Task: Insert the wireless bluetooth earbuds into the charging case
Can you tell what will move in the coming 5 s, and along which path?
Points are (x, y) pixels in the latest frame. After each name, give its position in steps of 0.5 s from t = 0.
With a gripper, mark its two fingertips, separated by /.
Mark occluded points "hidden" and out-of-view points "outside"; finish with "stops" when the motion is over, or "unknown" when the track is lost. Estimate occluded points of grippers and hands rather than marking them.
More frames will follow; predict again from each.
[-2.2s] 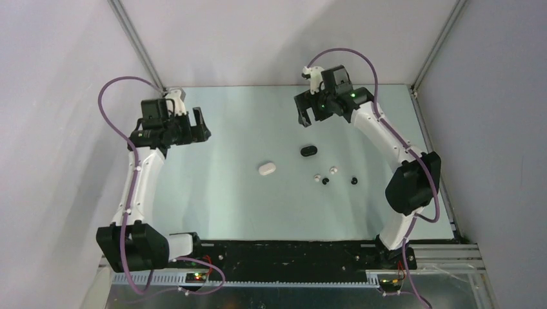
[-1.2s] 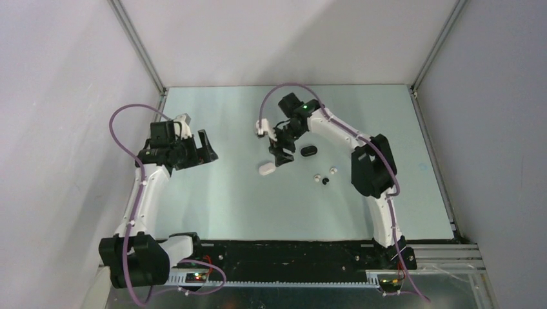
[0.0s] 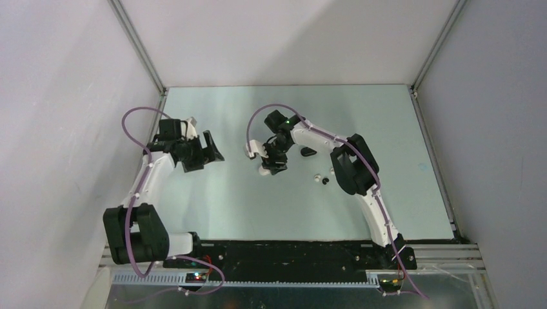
white charging case: (267, 169) (269, 156) (270, 146) (267, 142) (267, 139) (266, 137) stops
robot's left gripper: (204, 166)/(222, 159) (225, 162)/(240, 153) (247, 152)/(257, 153) (255, 148)/(262, 152) (260, 137)/(264, 138) (263, 137)/(265, 138) (258, 132)/(260, 135) stops
robot's right gripper: (273, 174)/(268, 163) (278, 173)/(276, 165) (274, 144)/(274, 134) (269, 145)/(269, 135) (268, 142)/(269, 132) (269, 146)/(271, 128) (287, 129)/(290, 112) (274, 146)/(273, 133) (265, 138)/(265, 126) (273, 124)/(274, 115) (270, 142)/(269, 129)

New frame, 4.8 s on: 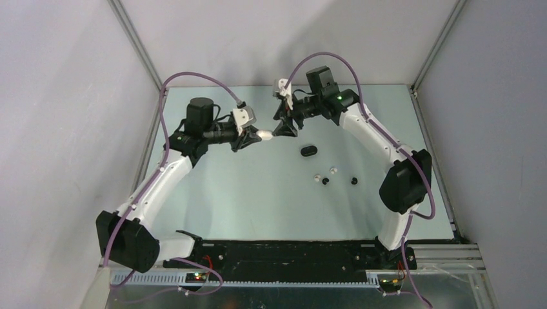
white charging case: (264, 135) (265, 134) (264, 127) stops
robot's right gripper: (272, 134)/(273, 120) (268, 142)/(267, 132) (269, 132)/(269, 127) (267, 134)/(267, 129) (266, 133)/(267, 128) (266, 132)/(267, 128) (268, 127)/(271, 118) (268, 126)/(272, 116) (267, 120)/(271, 111) (266, 118)/(269, 107) (265, 130)/(266, 119)

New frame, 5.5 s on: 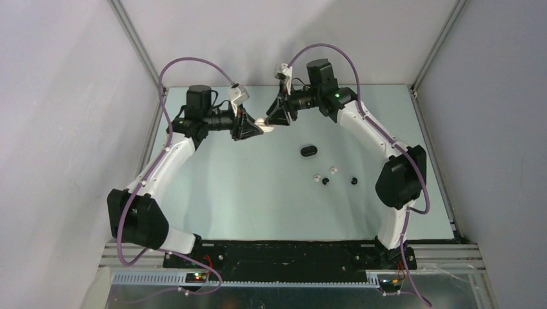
robot's left gripper: (262, 127)/(264, 131) (261, 127)/(263, 131) (261, 128)/(263, 132) (261, 128)/(263, 132) (261, 126)/(263, 130) (253, 118)/(262, 127) (258, 118)/(266, 123) (260, 120)/(266, 123) (264, 123)/(266, 124) (263, 123)/(263, 123) (256, 119)/(256, 119)
robot's right gripper: (265, 122)/(267, 114) (264, 122)/(265, 116) (265, 119)/(266, 113) (266, 121)/(267, 115) (267, 122)/(267, 120) (274, 128)/(274, 128) (272, 126)/(272, 126) (270, 125)/(270, 125) (269, 123)/(269, 123) (269, 123)/(269, 115) (270, 113)/(276, 103)

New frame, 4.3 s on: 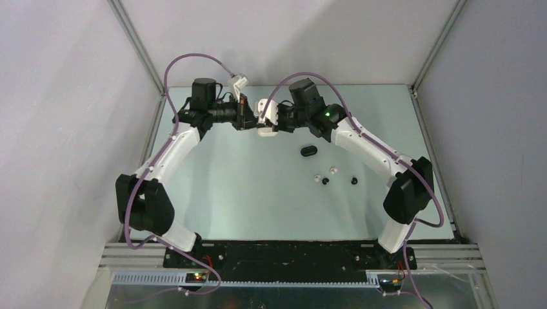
robot's left gripper: (265, 123)/(265, 123) (258, 120)/(258, 120) (256, 122)/(256, 122) (256, 120)/(256, 120) (256, 118)/(256, 118) (247, 94)/(259, 111) (256, 117)/(264, 124) (256, 120)/(261, 125) (256, 121)/(261, 125) stops
robot's right gripper: (269, 124)/(269, 122) (268, 119)/(272, 108) (274, 105)/(280, 97) (268, 120)/(269, 114) (264, 119)/(264, 119) stops

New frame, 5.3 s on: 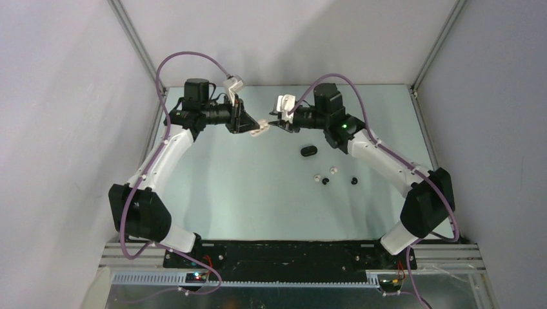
white charging case: (260, 128) (258, 130) (257, 132) (255, 135) (253, 137) stops
robot's left gripper: (257, 124)/(259, 126) (255, 126)/(257, 128) (254, 129)/(256, 131) (252, 133)/(254, 135) (250, 134)/(253, 136) stops
robot's right gripper: (269, 122)/(269, 114) (315, 129)/(318, 122) (333, 161)/(334, 157) (314, 163)/(313, 159) (327, 160)/(328, 155) (328, 165)/(331, 161) (329, 169)/(331, 166) (329, 172)/(331, 168) (334, 174)/(337, 169) (328, 172)/(329, 171) (322, 169)/(323, 169)

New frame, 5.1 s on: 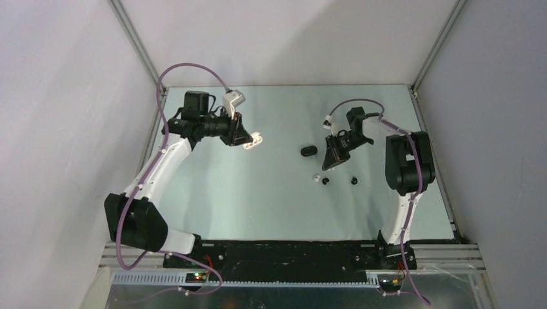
robot's right gripper: (322, 169)/(323, 169) (324, 161)/(325, 159) (333, 159)/(336, 155) (329, 165)/(331, 158) (328, 167)/(329, 161) (327, 163)/(329, 157) (329, 165)/(330, 159) (329, 169)/(329, 165) (330, 168)/(331, 165) stops

